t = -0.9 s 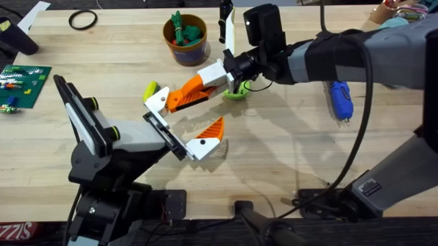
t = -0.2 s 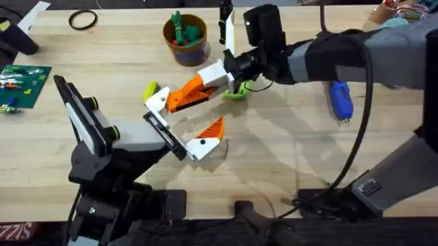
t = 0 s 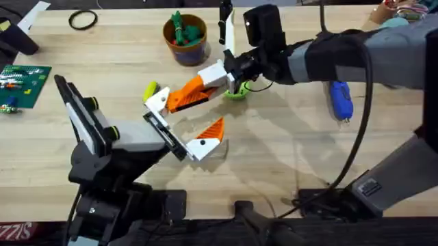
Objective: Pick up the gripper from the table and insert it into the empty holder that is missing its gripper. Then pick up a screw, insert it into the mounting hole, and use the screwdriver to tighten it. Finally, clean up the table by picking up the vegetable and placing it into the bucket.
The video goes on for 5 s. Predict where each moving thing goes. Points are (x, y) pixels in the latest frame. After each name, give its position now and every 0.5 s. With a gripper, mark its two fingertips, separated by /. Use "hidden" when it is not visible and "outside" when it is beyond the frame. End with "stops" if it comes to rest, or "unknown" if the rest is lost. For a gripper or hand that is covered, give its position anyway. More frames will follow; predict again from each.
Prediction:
orange ribbed gripper finger: (186, 100) (192, 105) (190, 107) (195, 111) (200, 115) (200, 115) (200, 115) (197, 112) (194, 111) (196, 113) (198, 115)
left gripper: (207, 95)/(223, 117) (212, 98)/(231, 135) (210, 100)/(229, 134) (216, 106)/(233, 143) (222, 112)/(236, 153) (222, 112)/(236, 153) (222, 112)/(237, 154) (219, 108)/(235, 149) (216, 105)/(233, 144) (218, 109)/(234, 148) (220, 112)/(236, 151)
right gripper: (181, 96)/(188, 103) (174, 115)/(182, 114) (172, 118)/(179, 117) (186, 110)/(195, 120) (200, 101)/(211, 122) (202, 110)/(209, 123) (204, 120)/(207, 124) (199, 118)/(204, 123) (195, 117)/(200, 122) (188, 121)/(195, 126) (185, 121)/(196, 128)

